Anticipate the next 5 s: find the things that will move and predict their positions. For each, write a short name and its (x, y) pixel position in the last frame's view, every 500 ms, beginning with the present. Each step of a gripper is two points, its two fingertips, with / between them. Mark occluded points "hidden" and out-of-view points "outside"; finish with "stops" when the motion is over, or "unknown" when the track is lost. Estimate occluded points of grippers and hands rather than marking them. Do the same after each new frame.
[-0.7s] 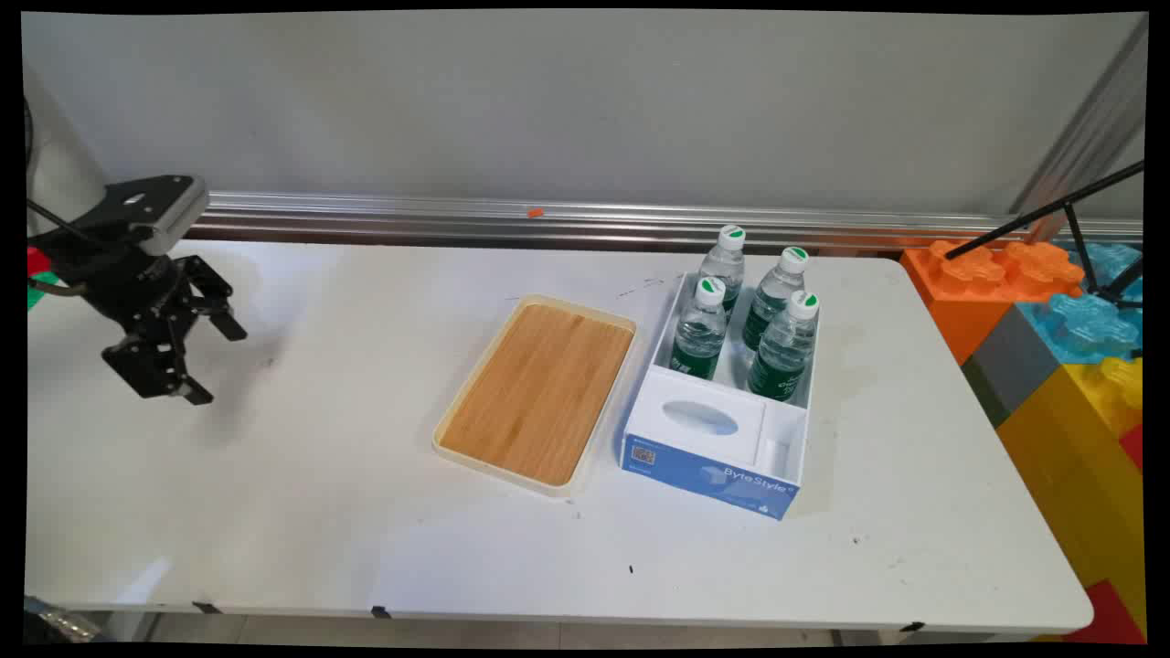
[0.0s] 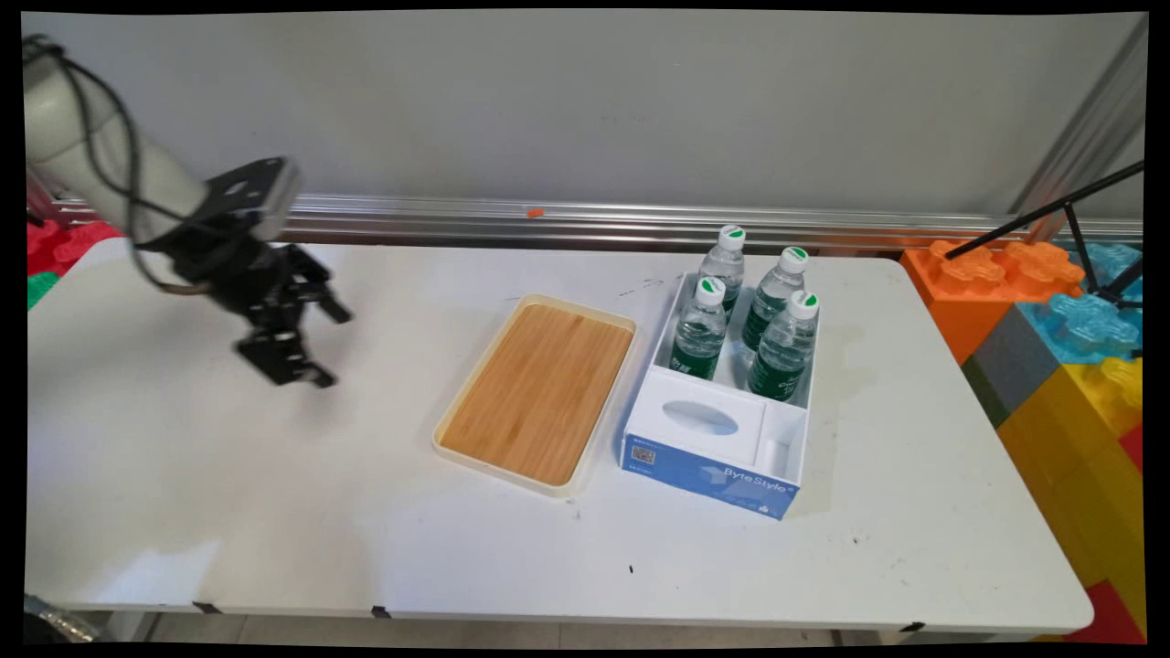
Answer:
clear water bottle with green label: (698, 340) (698, 340) (698, 340) (698, 340) (698, 340) (698, 340) (708, 324) (714, 274) (670, 232) (625, 235) (589, 266)
black robot gripper: (329, 382)/(347, 316) (465, 352)/(463, 287) (592, 330)/(573, 267) (673, 333)/(646, 273) (702, 348)/(680, 290) (710, 358)/(700, 310) (719, 341)/(712, 302) (734, 285)/(723, 246) (690, 244)/(683, 205) (643, 249)/(639, 210) (603, 279)/(601, 242)

